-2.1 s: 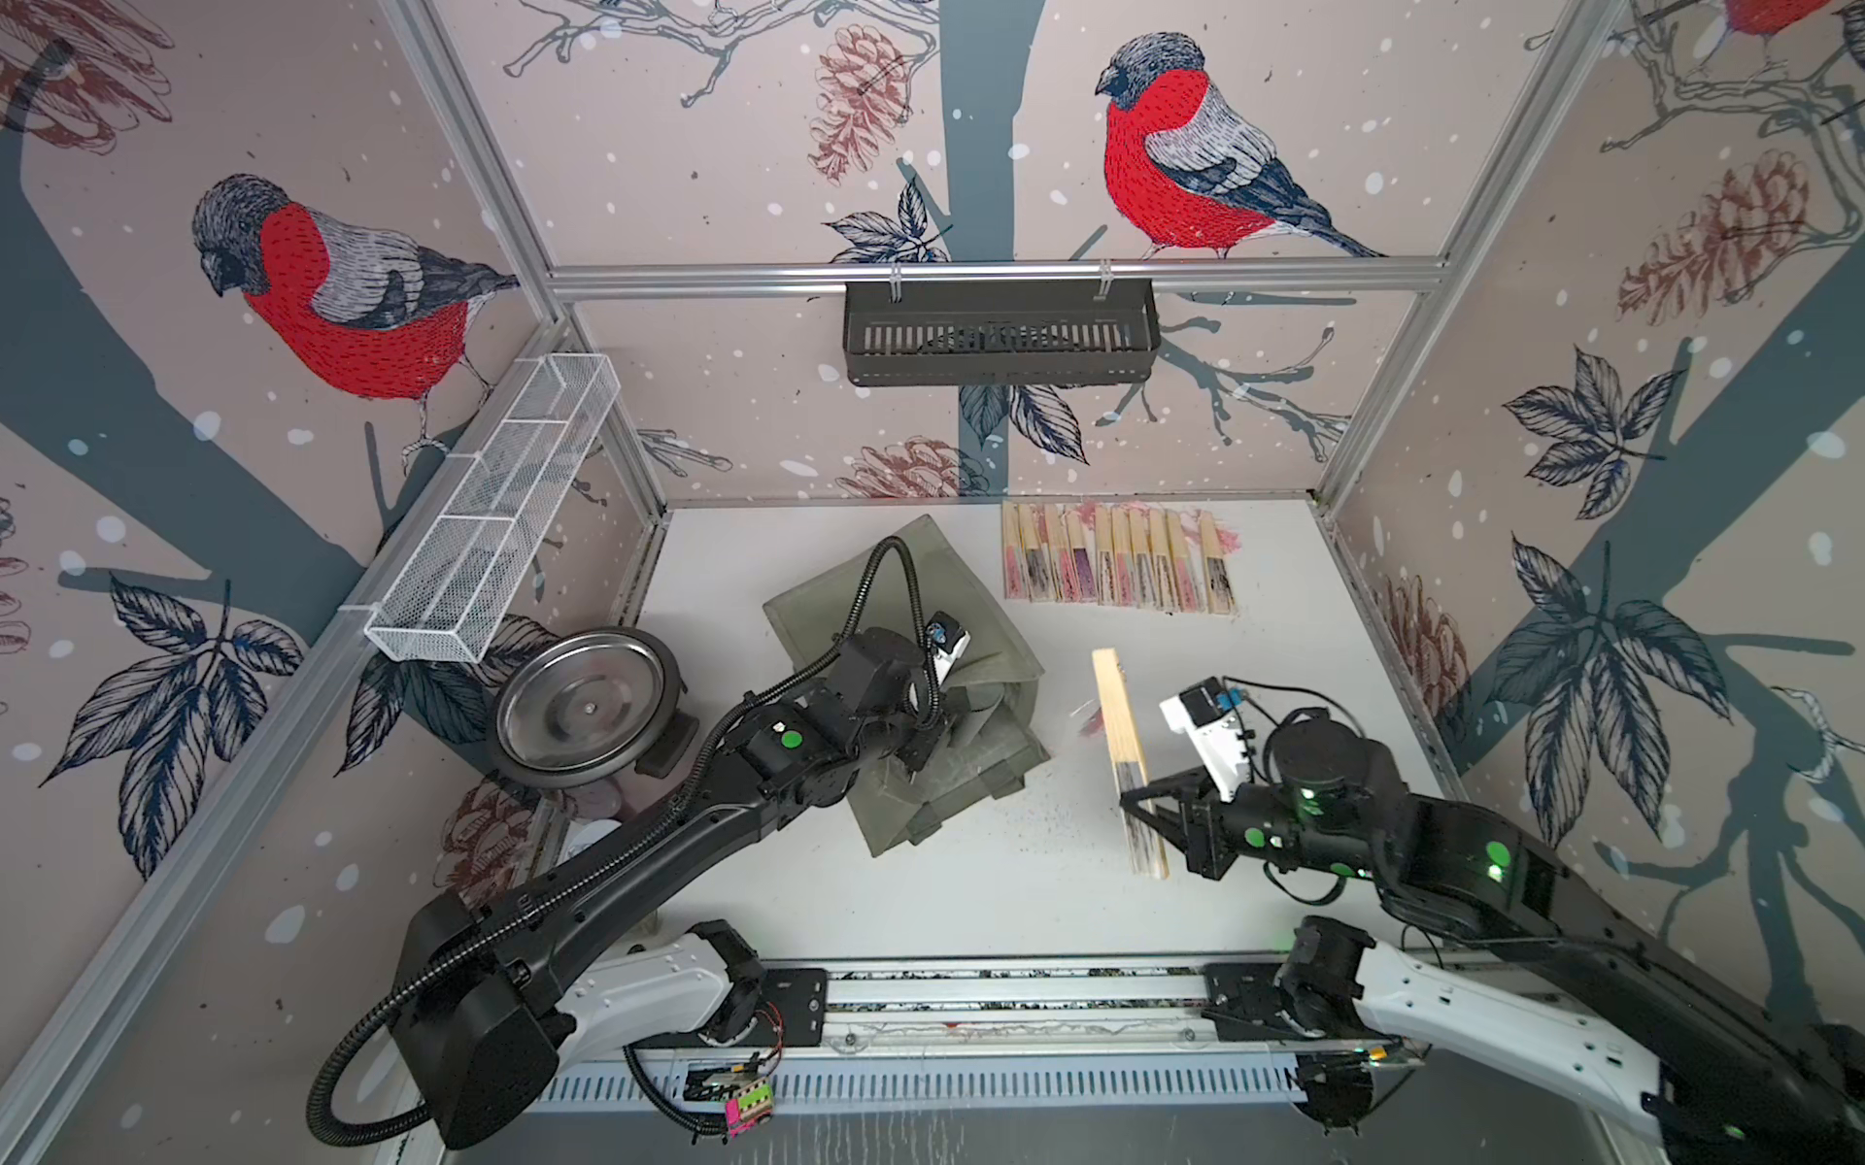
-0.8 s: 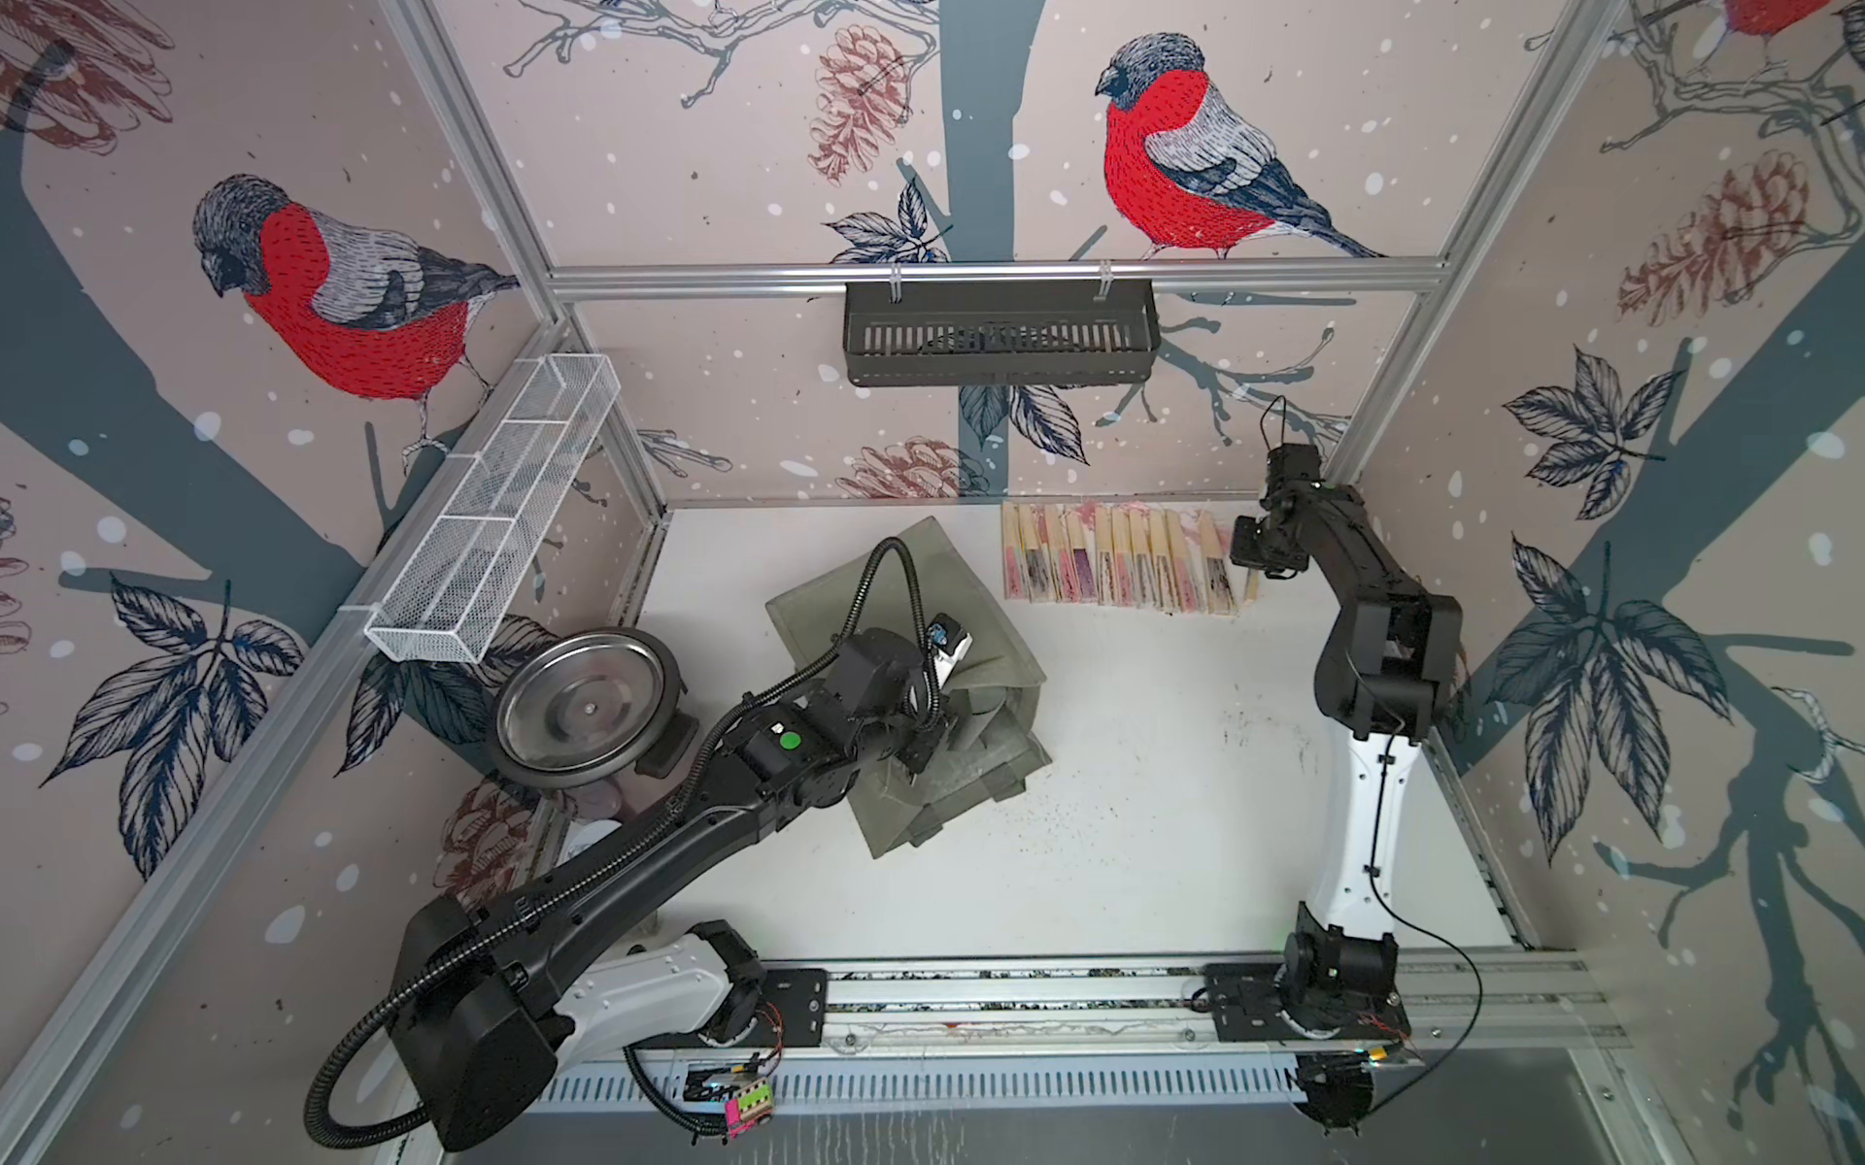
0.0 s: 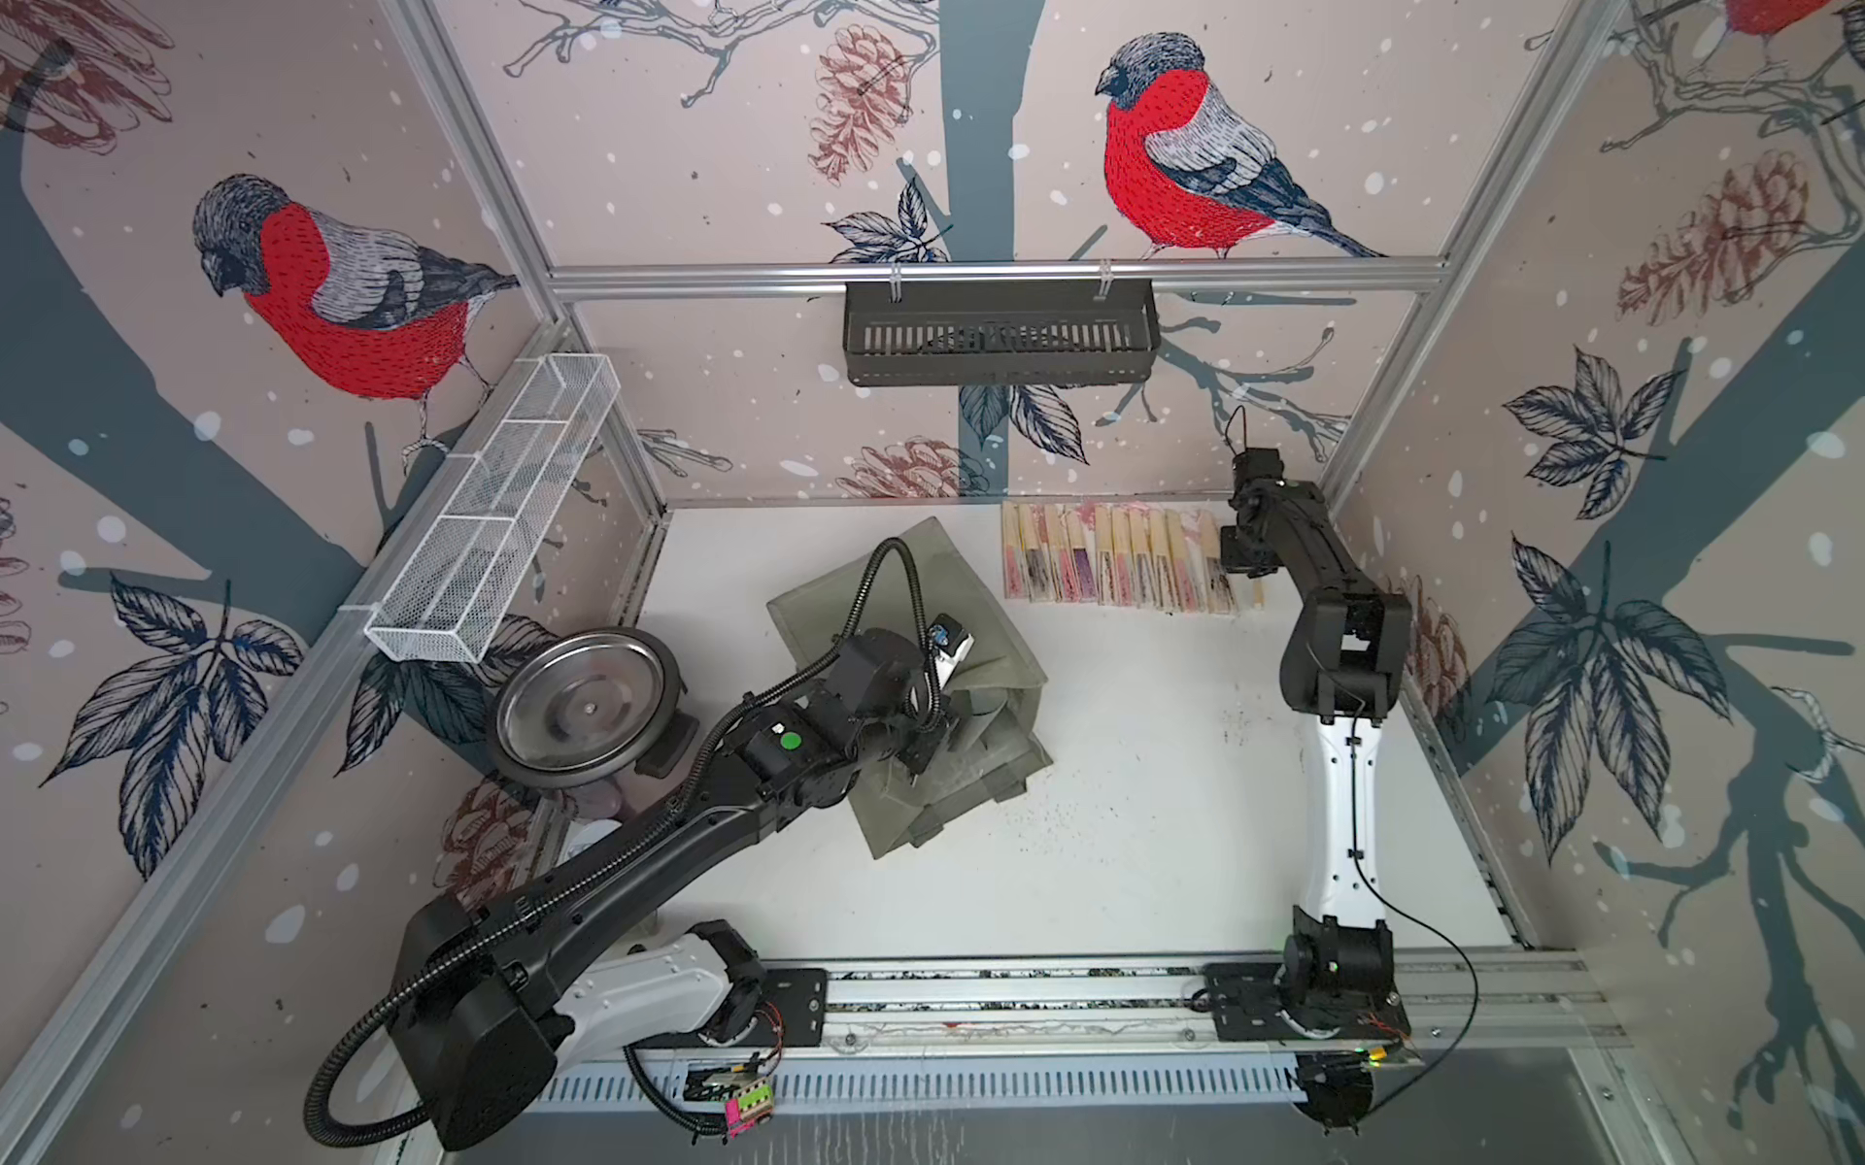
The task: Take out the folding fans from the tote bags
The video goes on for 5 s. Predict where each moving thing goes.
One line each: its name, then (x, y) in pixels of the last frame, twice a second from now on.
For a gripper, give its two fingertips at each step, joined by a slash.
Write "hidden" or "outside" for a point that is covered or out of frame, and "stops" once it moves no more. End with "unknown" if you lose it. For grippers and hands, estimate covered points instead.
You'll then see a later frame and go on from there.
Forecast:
robot's right gripper: (1253, 566)/(1257, 566) (1230, 563)/(1251, 564) (1219, 533)/(1240, 538) (1109, 680)/(1124, 684) (1042, 810)/(1053, 807) (999, 832)/(1008, 831) (945, 809)/(956, 812) (910, 774)/(922, 784) (910, 756)/(924, 770) (898, 755)/(912, 768) (890, 758)/(905, 771)

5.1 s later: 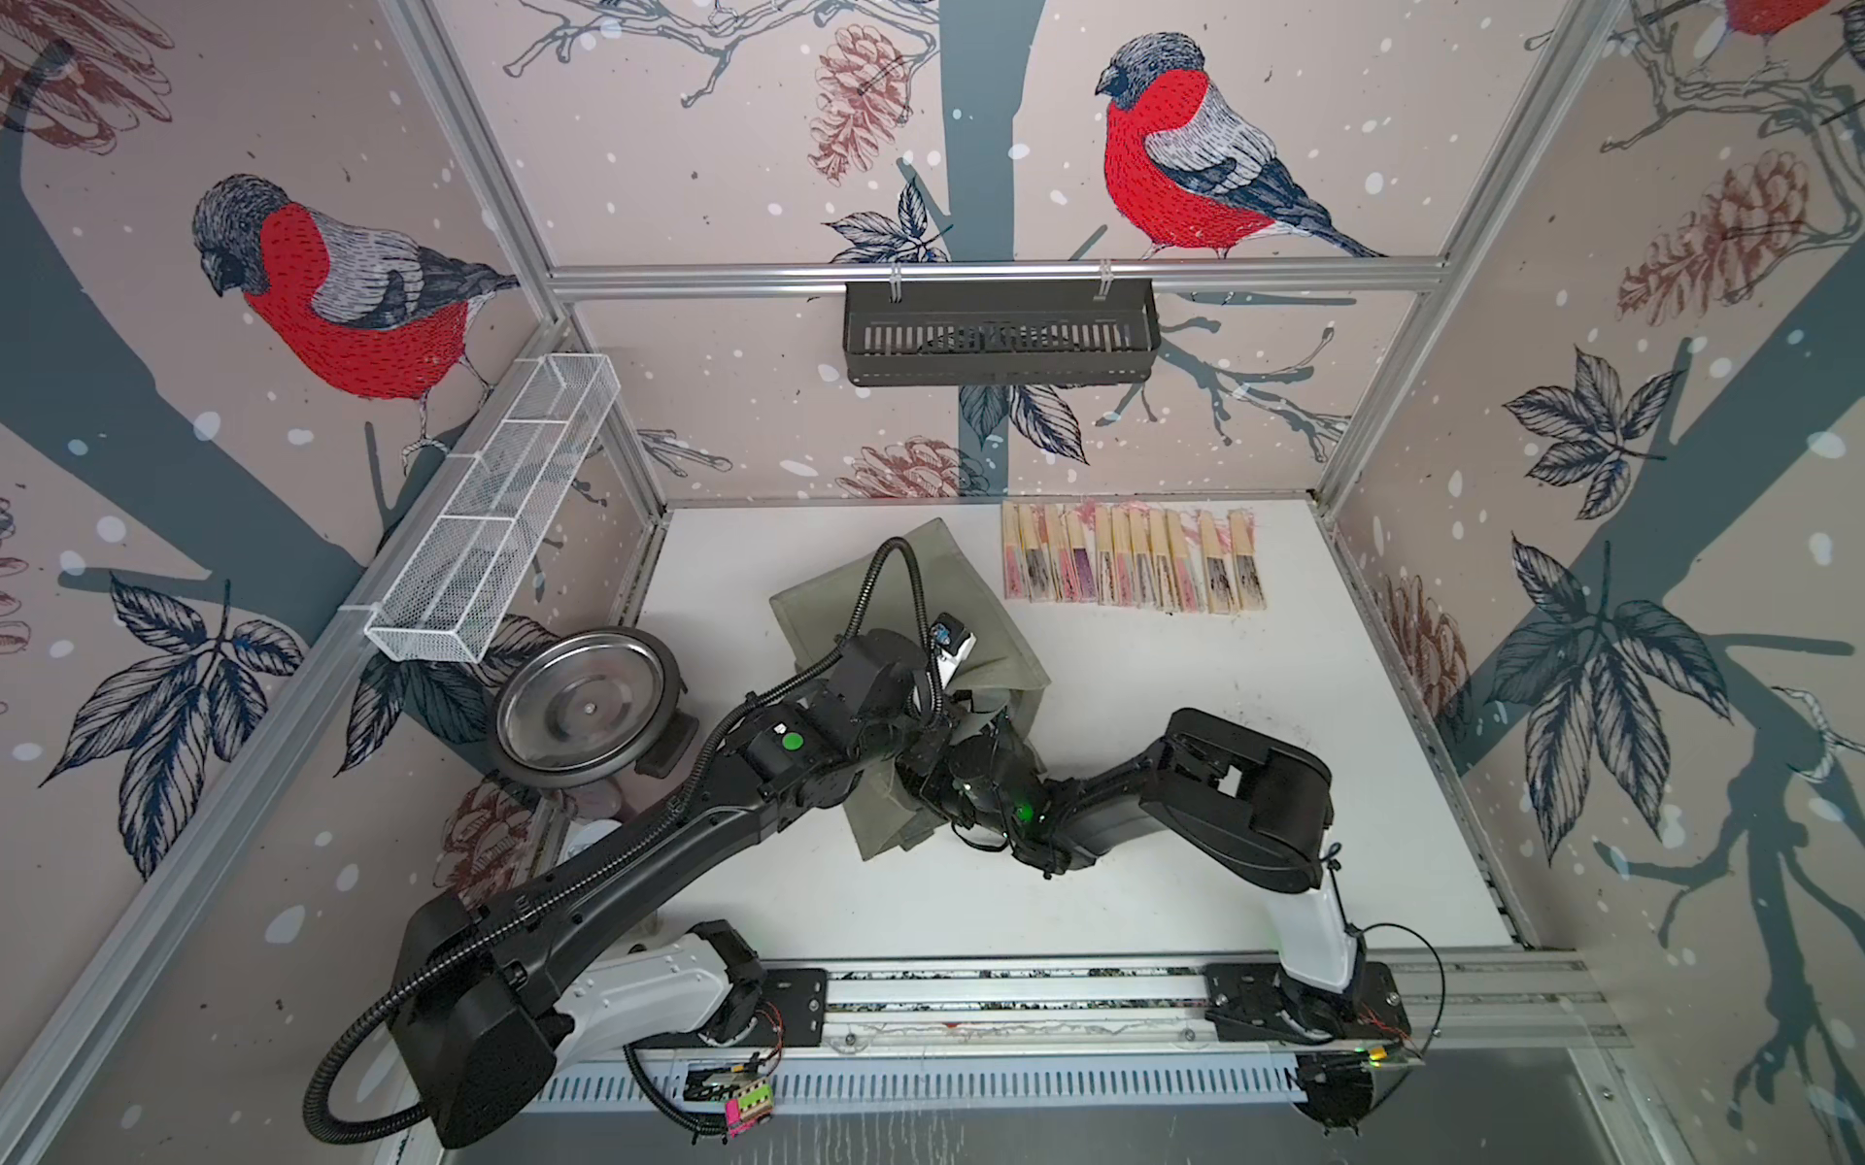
bamboo folding fan with pink tassel: hidden hidden hidden hidden hidden hidden hidden hidden (1036, 790) (1133, 690) (1226, 590)
robot's right gripper: (892, 757)/(907, 770) (888, 749)/(901, 763) (880, 737)/(892, 751) (886, 708)/(898, 722) (841, 710)/(849, 719) (852, 724)/(854, 726) (907, 777)/(910, 778) (968, 812)/(971, 813) (1034, 862)/(1037, 861) (1101, 781)/(1105, 780) (1238, 618)/(1243, 619)

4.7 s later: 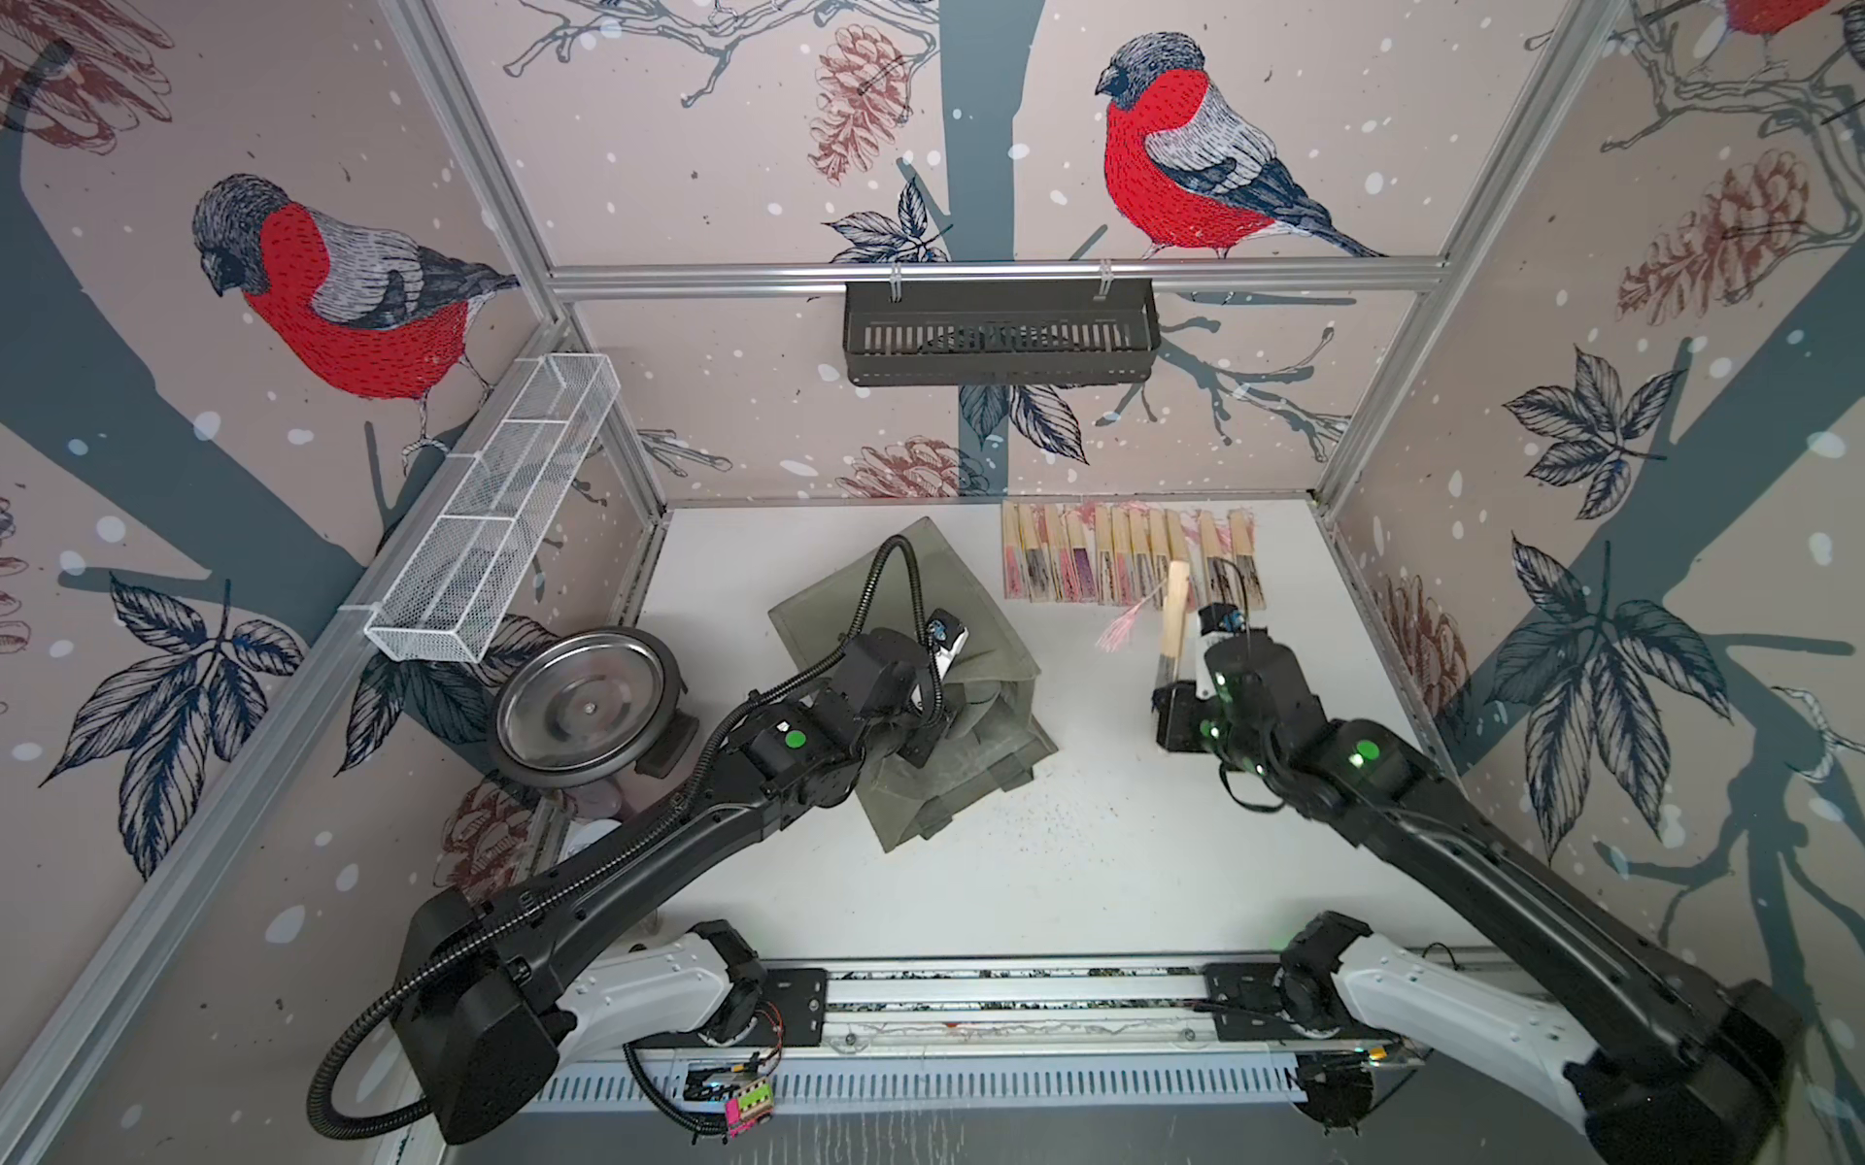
olive green tote bag: (915, 684) (915, 684) (915, 687) (915, 687) (915, 687) (915, 687) (926, 691) (945, 696) (946, 684) (923, 646) (909, 620)
bamboo folding fan with pink tassel: (1171, 649) (1262, 550) (1285, 524) (1287, 532) (1289, 539) (1293, 552) (1297, 568) stops
robot's left gripper: (936, 691)/(936, 691) (937, 691)/(937, 691) (938, 691)/(938, 691) (938, 691)/(938, 691) (938, 691)/(939, 691) (938, 691)/(939, 691) (940, 670)/(941, 670) (933, 630)/(933, 630) (939, 620)/(940, 620) (911, 611)/(911, 611) (858, 575)/(858, 575)
robot's right gripper: (1157, 695)/(1161, 695) (1257, 580)/(1261, 581) (1290, 535)/(1296, 534) (1300, 556)/(1306, 555) (1275, 563)/(1290, 560) (1273, 533)/(1300, 535) (1221, 567)/(1255, 582) (1094, 707)/(1133, 714) (1026, 842)/(1064, 857) (972, 730)/(973, 731) (970, 593)/(971, 593)

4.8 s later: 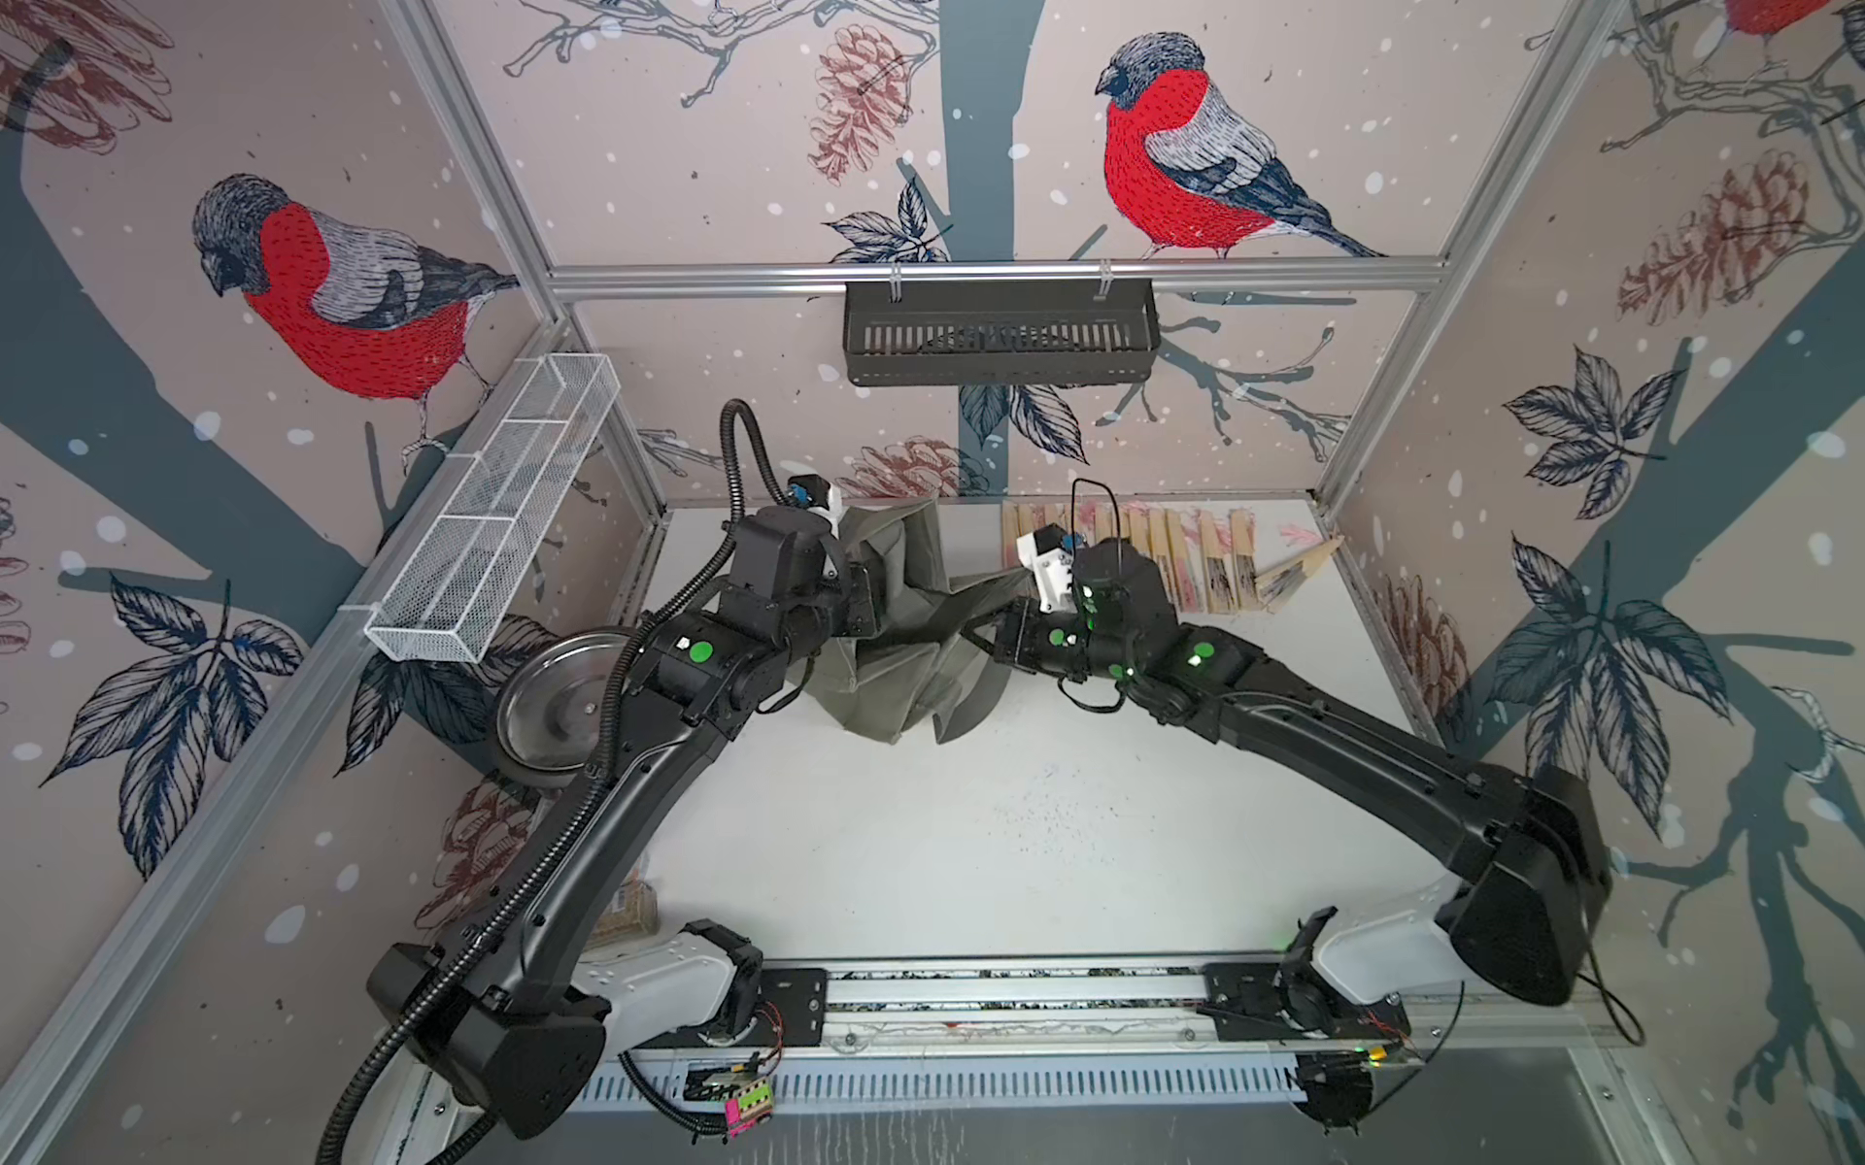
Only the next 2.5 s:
robot's left gripper: (862, 574)/(863, 574) (857, 582)/(857, 582) (814, 563)/(869, 552) (697, 640)/(761, 621) (711, 696)/(773, 684) (711, 650)/(781, 640)
robot's right gripper: (964, 629)/(965, 629) (989, 533)/(990, 534) (968, 513)/(1000, 525) (1144, 576)/(1208, 575) (1244, 683)/(1314, 702) (1242, 644)/(1315, 660)

